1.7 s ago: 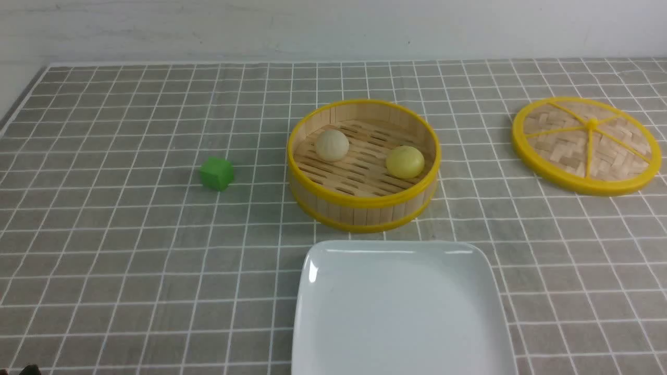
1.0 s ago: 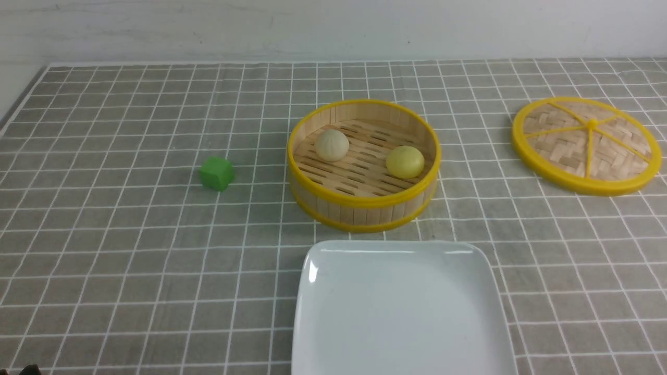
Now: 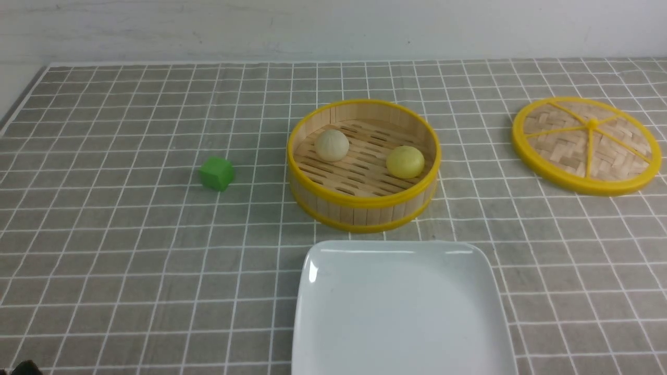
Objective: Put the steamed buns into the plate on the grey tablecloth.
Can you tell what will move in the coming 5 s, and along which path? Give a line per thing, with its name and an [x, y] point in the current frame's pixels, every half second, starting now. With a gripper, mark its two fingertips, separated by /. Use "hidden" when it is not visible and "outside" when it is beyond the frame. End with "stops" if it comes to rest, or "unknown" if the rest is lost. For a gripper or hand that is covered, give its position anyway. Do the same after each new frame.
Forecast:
yellow steamed bun: [404, 161] [404, 161] [404, 161] [404, 161] [404, 161] [404, 161] [410, 141] [425, 70] [454, 189] [452, 268] [451, 316]
robot's left gripper: outside outside/[55, 360] [28, 352]/[38, 336] [47, 354]/[48, 351] [63, 369]/[63, 369] [97, 345]/[103, 341] [96, 335]/[113, 326] [93, 318]/[115, 307] [86, 293]/[109, 280] [84, 285]/[107, 272] [76, 316]/[101, 306]
robot's right gripper: outside outside outside [527, 225]/[531, 226] [428, 140]/[446, 135] [392, 157]/[416, 149] [410, 144]/[412, 144] [426, 63]/[428, 62] [447, 287]/[451, 286] [435, 305]/[472, 287] [518, 220]/[518, 219]

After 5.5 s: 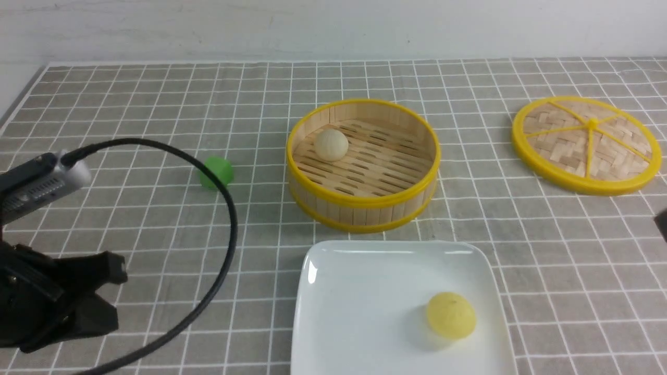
white steamed bun: [331, 145] [331, 145] [331, 145] [332, 145] [337, 134] [344, 75] [350, 17] [360, 123] [370, 229] [371, 317] [340, 328]
robot's left gripper: [108, 322]/[109, 321] [212, 192]/[212, 192] [311, 130]/[329, 127] [315, 145]/[341, 146] [320, 146]/[341, 147] [333, 96]/[335, 96] outside [342, 317]/[344, 318] [349, 318]/[360, 320] [350, 286]/[385, 294] [342, 286]/[353, 290]
robot's right gripper: [659, 218]/[659, 218] outside outside outside outside outside outside outside outside outside outside

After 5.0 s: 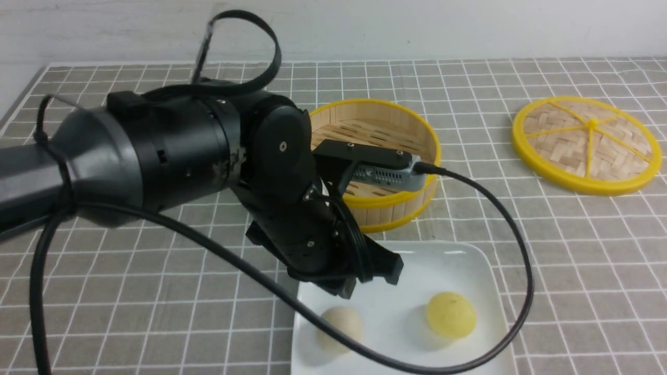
robot's left gripper: [342, 286]/[353, 290] [339, 295]/[339, 295] [338, 295]/[339, 295] [341, 290]/[342, 291] [337, 294]/[339, 295] [332, 251]/[334, 252] [160, 205]/[163, 206] [101, 290]/[103, 290] [161, 290]/[162, 291] [146, 309]/[150, 310] [66, 361]/[72, 361]

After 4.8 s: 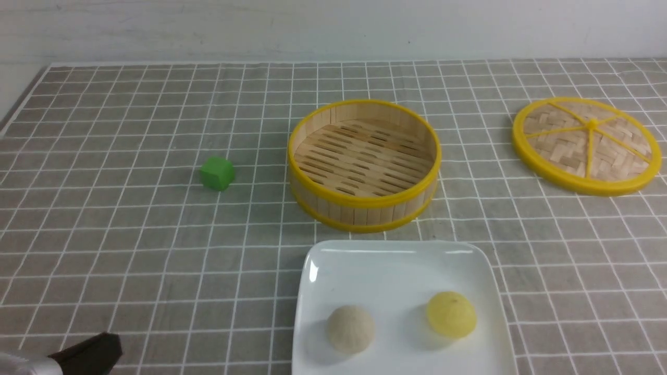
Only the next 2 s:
robot's left gripper: [114, 343]/[119, 345] [12, 373]/[19, 372] outside stops

